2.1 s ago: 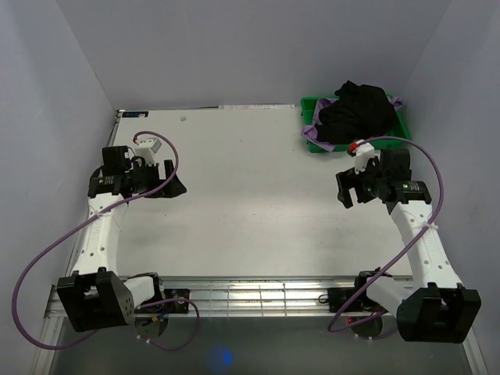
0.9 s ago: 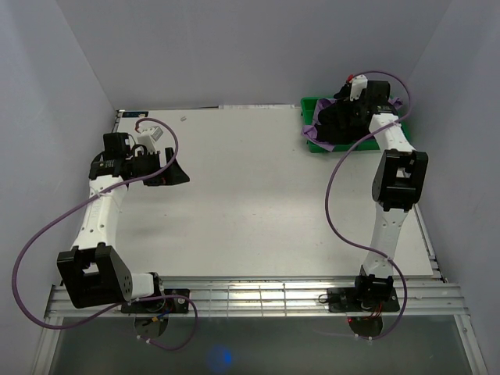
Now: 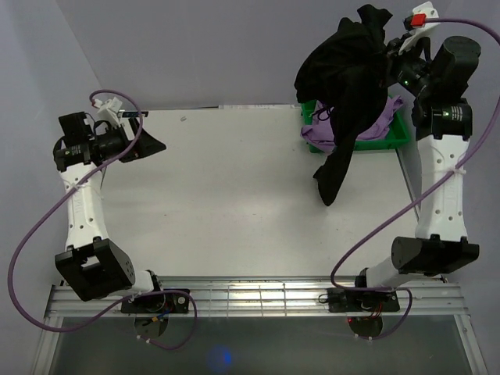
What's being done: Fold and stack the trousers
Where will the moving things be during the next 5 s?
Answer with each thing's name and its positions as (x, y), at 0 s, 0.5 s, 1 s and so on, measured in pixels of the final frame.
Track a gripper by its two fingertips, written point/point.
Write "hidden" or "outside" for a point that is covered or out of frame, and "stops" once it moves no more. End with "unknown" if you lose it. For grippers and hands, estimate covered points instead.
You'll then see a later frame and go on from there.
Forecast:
black trousers: (345, 87) (276, 177) (266, 204) (266, 204) (260, 201) (241, 195) (241, 195) (240, 194) (231, 186) (224, 183) (225, 183)
robot's left gripper: (150, 150)/(166, 146) (147, 154)/(162, 155) (175, 202)/(188, 203) (200, 226)/(208, 220) (198, 212)/(198, 212) (145, 174)/(160, 175) (152, 202)/(167, 195) (162, 205)/(173, 194) (157, 194)/(157, 194) (135, 200)/(135, 200) (120, 168)/(120, 168)
robot's right gripper: (366, 56)/(367, 55) (269, 151)/(272, 150) (268, 166)/(283, 159) (272, 189)/(287, 181) (286, 197)/(288, 196) (293, 200)/(310, 193) (290, 218)/(303, 202) (285, 234)/(295, 212) (296, 204)/(296, 204) (328, 174)/(328, 174) (323, 151)/(323, 151)

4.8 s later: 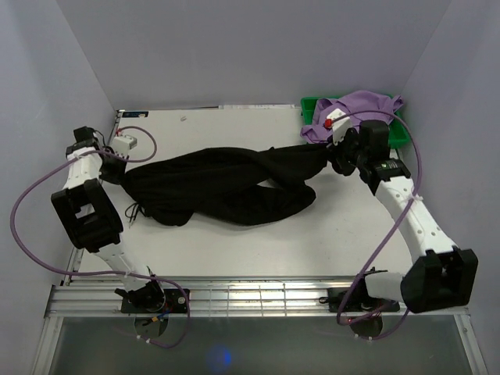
black trousers: (223, 184) (230, 181) (230, 181) (229, 179) (228, 174) (212, 180) (230, 186) (227, 187) (223, 190) (216, 194) (212, 198)
robot's left gripper: (122, 183)/(122, 183) (120, 160)/(135, 165) (140, 191)/(153, 187) (148, 208)/(158, 198) (149, 191)/(149, 191) (126, 170)/(126, 170) (164, 179)/(164, 179) (130, 182)/(146, 181) (130, 198)/(144, 195) (130, 203)/(130, 203) (105, 212)/(106, 212)
robot's right gripper: (333, 150)/(334, 150) (308, 141)/(322, 133) (312, 197)/(325, 176) (287, 227)/(291, 202) (284, 201)/(284, 200) (278, 202)/(278, 202) (304, 214)/(304, 214) (307, 215)/(308, 215) (309, 206)/(309, 205) (313, 197)/(313, 197) (306, 212)/(316, 200)

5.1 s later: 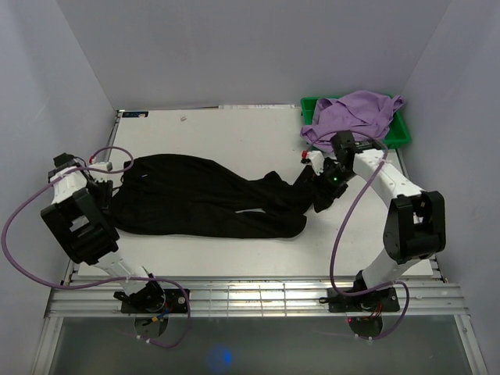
robot's left gripper: (103, 213)/(113, 213) (111, 202)/(124, 202) (123, 199)/(135, 198) (126, 201)/(137, 201) (128, 203)/(139, 202) (129, 202)/(140, 201) (137, 209)/(137, 209) (132, 204)/(142, 203) (189, 180)/(196, 196) (229, 207)/(230, 223) (227, 215)/(227, 215)
robot's right gripper: (315, 211)/(326, 200) (316, 196)/(333, 182) (321, 189)/(322, 188) (300, 116)/(300, 115) (277, 164)/(288, 152) (280, 188)/(292, 179) (322, 188)/(323, 188) (362, 205)/(387, 199) (354, 203)/(367, 187) (344, 203)/(352, 195) (357, 199)/(357, 199)

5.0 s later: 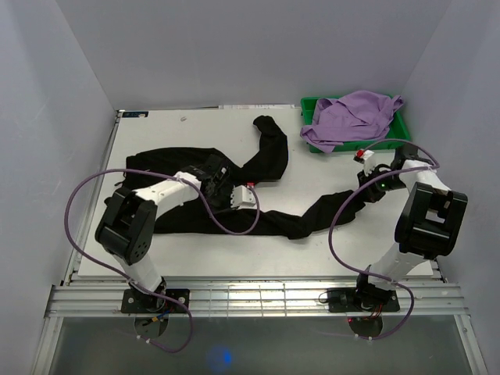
black trousers: (216, 193) (223, 194) (227, 200) (227, 200) (227, 200) (228, 200) (231, 201) (238, 202) (238, 203) (240, 200) (240, 194)
robot's left gripper: (227, 215)/(227, 215) (219, 213)/(219, 213) (224, 215)/(226, 217) (229, 187)/(235, 206) (246, 207)/(246, 226) (244, 219)/(244, 219) (246, 202)/(246, 202) (228, 187)/(239, 204) (132, 182)/(150, 187) (149, 192)/(157, 192) (143, 177)/(160, 177)
robot's right gripper: (357, 199)/(357, 199) (384, 213)/(385, 212) (387, 226)/(387, 226) (387, 227)/(388, 227) (387, 227)/(388, 227) (388, 228)/(388, 228) (395, 231)/(395, 231) (402, 233)/(403, 232) (394, 216)/(400, 206) (366, 243)/(367, 239) (367, 233)/(373, 223)

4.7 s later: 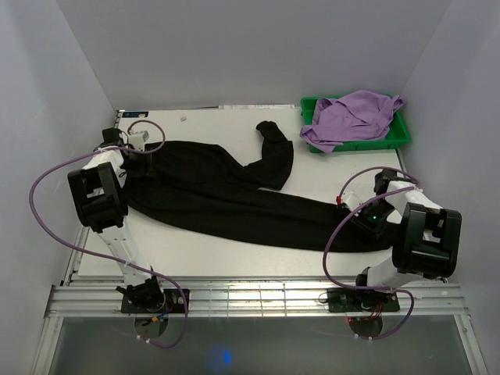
black trousers: (241, 196) (240, 193) (237, 193) (223, 200) (212, 204) (212, 204) (210, 217) (208, 230) stops
robot's left gripper: (145, 178)/(157, 177) (138, 180)/(156, 182) (141, 211)/(154, 213) (110, 218)/(129, 220) (172, 148)/(187, 163) (241, 170)/(250, 181) (227, 218)/(229, 226) (223, 197)/(225, 212) (224, 190)/(228, 204) (220, 191)/(225, 205) (219, 184)/(222, 197)
robot's right gripper: (367, 242)/(370, 236) (367, 228)/(371, 219) (361, 236)/(364, 231) (347, 238)/(351, 224) (340, 181)/(350, 164) (328, 178)/(335, 168) (314, 166)/(323, 152) (284, 184)/(281, 164) (276, 181)/(270, 165) (278, 170)/(277, 169) (311, 197)/(311, 197)

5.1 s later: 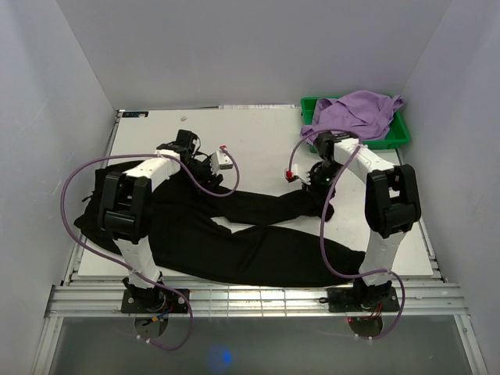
black trousers: (211, 230) (212, 231) (213, 231) (213, 231) (212, 231) (212, 230) (212, 226) (215, 223) stops
robot's left gripper: (217, 182)/(219, 195) (219, 178)/(219, 194) (228, 182)/(227, 198) (231, 175)/(233, 190) (231, 191)/(229, 206) (229, 201)/(229, 201) (224, 186)/(224, 186) (238, 156)/(242, 160) (215, 160)/(227, 171) (209, 178)/(221, 187) (204, 185)/(215, 193)
robot's right gripper: (319, 205)/(319, 205) (328, 221)/(330, 216) (342, 196)/(355, 179) (327, 227)/(330, 209) (323, 212)/(324, 206) (323, 202)/(323, 202) (328, 201)/(329, 201) (334, 196)/(334, 195) (340, 186)/(353, 181) (329, 201)/(339, 187) (335, 195)/(335, 194)

